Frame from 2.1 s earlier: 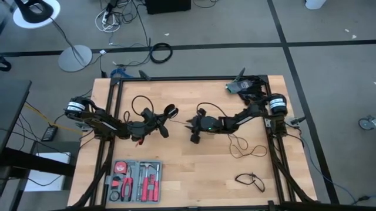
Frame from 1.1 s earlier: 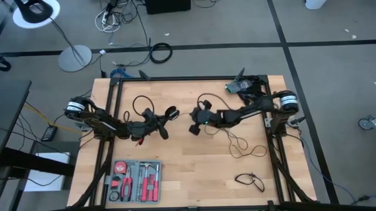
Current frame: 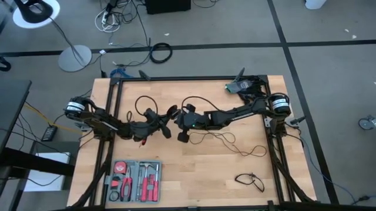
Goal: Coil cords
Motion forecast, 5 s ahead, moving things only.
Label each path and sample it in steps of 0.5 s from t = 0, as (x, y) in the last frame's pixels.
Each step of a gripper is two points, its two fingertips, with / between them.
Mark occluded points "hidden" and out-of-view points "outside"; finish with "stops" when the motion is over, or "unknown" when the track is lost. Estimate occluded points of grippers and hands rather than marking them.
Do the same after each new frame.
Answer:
robot's right gripper: (176, 123)/(176, 123) (185, 124)/(186, 123) (201, 128)/(203, 125) (208, 120)/(209, 118) (184, 121)/(186, 116) (181, 119)/(182, 116) (189, 113)/(189, 112) (183, 109)/(183, 109) (175, 122)/(175, 122) (182, 129)/(182, 128) (197, 124)/(198, 123)

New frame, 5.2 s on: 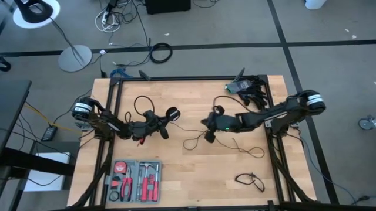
black wire spool: (173, 114) (173, 114) (176, 116) (178, 118) (178, 118) (177, 119) (178, 118) (179, 120) (179, 124) stops
robot's right gripper: (201, 122)/(202, 121) (200, 118)/(200, 117) (187, 123)/(187, 119) (185, 120)/(185, 117) (184, 121)/(184, 121) (184, 121)/(184, 121) (184, 119)/(184, 119) (184, 122)/(184, 122) stops

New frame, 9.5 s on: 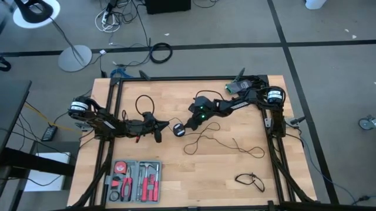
black wire spool: (179, 130) (177, 131) (177, 131) (175, 132) (176, 130) (179, 126) (179, 128) (179, 133) (186, 131) (203, 130) (203, 131)
robot's left gripper: (169, 122)/(169, 123) (169, 122)/(170, 123) (169, 122)/(170, 123) (169, 122)/(170, 123) (171, 123)/(171, 125) (166, 121)/(167, 124) (165, 121)/(166, 124) (171, 122)/(171, 125) (180, 122)/(180, 124) (191, 120)/(191, 123) (195, 108)/(195, 111)
robot's right gripper: (186, 127)/(187, 126) (183, 130)/(184, 129) (181, 129)/(182, 128) (179, 130)/(179, 129) (179, 129)/(179, 129) (183, 125)/(183, 125) (182, 133)/(182, 133) (181, 134)/(181, 134) (191, 133)/(191, 133) (208, 132)/(208, 132) (209, 133)/(209, 133)

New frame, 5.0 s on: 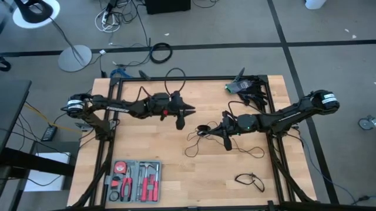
black wire spool: (203, 131) (203, 130) (202, 129) (202, 128) (201, 128) (201, 128) (201, 128) (201, 128) (202, 125) (200, 122) (195, 121)
robot's left gripper: (195, 108)/(195, 111) (194, 111)/(194, 115) (192, 114)/(192, 117) (194, 112)/(194, 115) (195, 118)/(194, 121) (198, 121)/(198, 124) (197, 123)/(197, 126) (198, 124)/(198, 126) (198, 123)/(198, 123) (196, 122)/(196, 122) (190, 121)/(190, 121)
robot's right gripper: (209, 133)/(209, 133) (208, 131)/(208, 131) (208, 131)/(208, 131) (208, 131)/(208, 131) (207, 130)/(207, 130) (207, 130)/(207, 130) (207, 130)/(207, 130) (207, 130)/(207, 130) (207, 127)/(207, 127) (202, 122)/(202, 119) (196, 122)/(196, 119)

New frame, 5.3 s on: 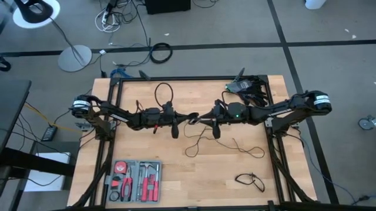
black wire spool: (193, 118) (195, 107) (203, 107) (196, 112) (189, 113) (188, 113) (188, 113) (188, 115) (187, 113) stops
robot's left gripper: (189, 116)/(189, 116) (189, 106)/(189, 106) (198, 104)/(198, 104) (191, 110)/(191, 110) (183, 112)/(183, 112) (182, 112)/(182, 112) (183, 112)/(183, 112) (183, 113)/(183, 113) (183, 115)/(183, 115) (183, 109)/(183, 109) (180, 110)/(180, 110)
robot's right gripper: (199, 122)/(200, 118) (204, 128)/(204, 126) (211, 129)/(211, 128) (203, 133)/(203, 133) (189, 132)/(190, 130) (184, 133)/(186, 128) (186, 128)/(186, 127) (207, 119)/(207, 119) (198, 106)/(198, 106) (183, 122)/(183, 122) (196, 121)/(196, 121)

